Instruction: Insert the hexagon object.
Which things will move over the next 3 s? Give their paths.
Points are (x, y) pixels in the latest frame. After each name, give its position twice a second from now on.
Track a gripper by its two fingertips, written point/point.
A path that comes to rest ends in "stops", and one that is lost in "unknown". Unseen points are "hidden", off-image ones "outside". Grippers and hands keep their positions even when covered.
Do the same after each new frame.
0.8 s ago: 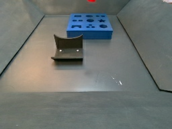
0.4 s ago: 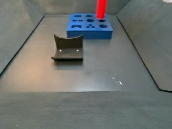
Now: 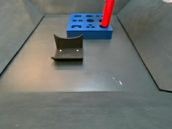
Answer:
red hexagonal peg: (108, 12) (106, 13) (106, 13) (107, 13) (107, 13) (107, 13) (103, 18)
robot gripper: outside (103, 1)/(113, 2) (103, 1)/(113, 2) (104, 1)/(114, 2) (104, 1)/(114, 2) (103, 5)/(113, 5) (99, 12)/(109, 12)

